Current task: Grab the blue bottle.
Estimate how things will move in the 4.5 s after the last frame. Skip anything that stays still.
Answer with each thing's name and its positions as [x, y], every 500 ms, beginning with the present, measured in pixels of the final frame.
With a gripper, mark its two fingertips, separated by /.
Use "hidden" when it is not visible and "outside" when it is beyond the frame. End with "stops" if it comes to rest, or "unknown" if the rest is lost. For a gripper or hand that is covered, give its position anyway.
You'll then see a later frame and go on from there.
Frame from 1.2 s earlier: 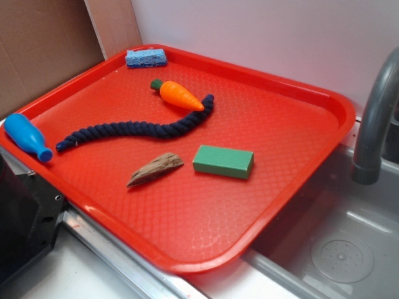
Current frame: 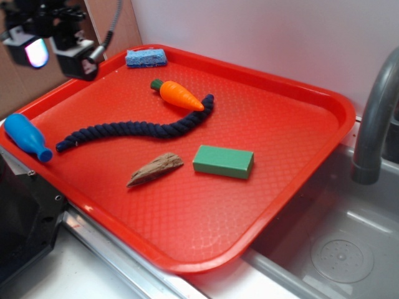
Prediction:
blue bottle: [26, 136] [26, 136] [26, 136] [33, 132] [47, 126] [55, 124] [36, 137] [37, 96] [38, 55] [39, 22]
dark blue rope: [142, 128] [142, 128] [142, 128] [142, 129] [142, 129] [142, 130] [140, 133] [140, 134] stops
robot's right gripper: [47, 51]/[89, 59] outside/[45, 84] [4, 119]/[52, 104] [9, 132]/[57, 122] [28, 129]/[74, 121] [54, 126]/[88, 119] [58, 127]/[90, 128] [72, 50]/[102, 58] [81, 19]/[111, 31] [83, 9]/[112, 20]

